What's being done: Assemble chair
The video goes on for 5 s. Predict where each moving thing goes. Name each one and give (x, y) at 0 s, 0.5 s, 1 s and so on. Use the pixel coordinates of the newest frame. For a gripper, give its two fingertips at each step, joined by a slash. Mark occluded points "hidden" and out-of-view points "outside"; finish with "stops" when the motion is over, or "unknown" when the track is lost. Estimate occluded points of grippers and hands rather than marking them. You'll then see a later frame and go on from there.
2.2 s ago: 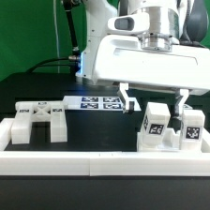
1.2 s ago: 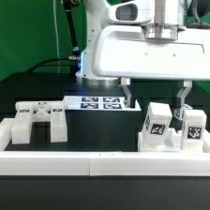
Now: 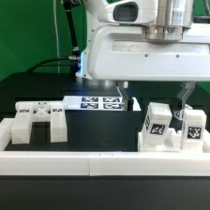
white chair leg: (157, 126) (157, 126) (153, 127) (149, 127) (148, 128) (148, 128) (146, 127) (152, 127) (156, 127) (157, 127) (158, 127)
white chair leg: (194, 132) (194, 132) (188, 130) (183, 128) (182, 128) (181, 128) (185, 130) (198, 132) (203, 129) (204, 130) (204, 132)
white chair seat: (170, 147) (170, 147) (162, 147) (155, 147) (154, 146) (153, 146) (160, 147) (173, 147) (178, 146) stops
gripper: (132, 109)/(173, 109) (132, 112)/(171, 112) (142, 113)/(160, 114) (141, 114)/(159, 114) (140, 114)/(159, 115) (140, 114)/(158, 115) (136, 114)/(156, 115) (143, 114)/(162, 115) (146, 114)/(163, 115) (149, 113)/(160, 115) (153, 112)/(158, 114)

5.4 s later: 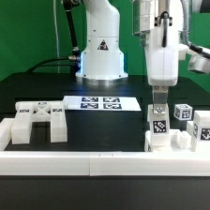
gripper: (158, 112)/(160, 114) (159, 112)/(160, 115) (151, 111)/(167, 116) (141, 112)/(174, 115) (137, 112)/(177, 115) (146, 113)/(167, 114) (148, 113)/(165, 114) (149, 113)/(163, 115) (151, 113)/(158, 116) (156, 113)/(157, 116) (155, 112)/(161, 117)

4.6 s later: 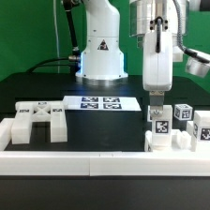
gripper: (156, 113)/(157, 116) (154, 112)/(164, 118) (145, 113)/(174, 120) (141, 114)/(179, 119) (140, 114)/(181, 118) (151, 115)/(171, 117) (151, 115)/(169, 118) (155, 116)/(167, 119) (159, 115)/(166, 119) (161, 115)/(165, 119) (151, 113)/(174, 121)

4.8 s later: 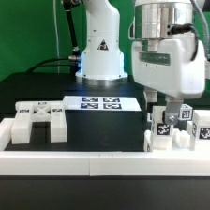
white chair leg: (163, 128) (163, 128) (162, 128) (160, 128) (159, 128) (158, 128) (162, 129) (163, 129) (164, 130) (162, 130) (162, 130)
gripper: (154, 113)/(168, 121) (146, 113)/(179, 121) (139, 114)/(180, 119) (137, 115)/(179, 119) (145, 116)/(170, 118) (149, 116)/(167, 119) (154, 116)/(168, 120) (158, 116)/(165, 120) (163, 116)/(163, 120) (161, 115)/(167, 124) (154, 113)/(181, 123)

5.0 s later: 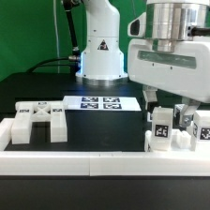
gripper: (154, 113)/(181, 123) (147, 114)/(185, 121) (143, 115)/(185, 121) (147, 116)/(174, 119) (152, 116)/(170, 119) (154, 116)/(169, 120) (160, 115)/(168, 120) (162, 115)/(166, 120) (153, 112)/(175, 123) (144, 113)/(180, 122) (141, 114)/(182, 121)

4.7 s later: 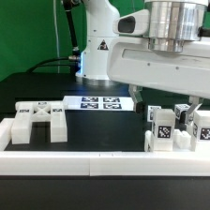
white chair leg: (164, 131) (162, 131) (159, 131) (158, 131) (158, 131) (161, 131) (163, 132) stops
gripper: (143, 113)/(181, 122) (140, 115)/(182, 121) (145, 116)/(172, 119) (149, 116)/(168, 119) (151, 116)/(168, 120) (155, 115)/(167, 120) (162, 115)/(167, 120) (164, 116)/(165, 120) (158, 112)/(173, 123) (149, 113)/(180, 123) (145, 114)/(183, 122)

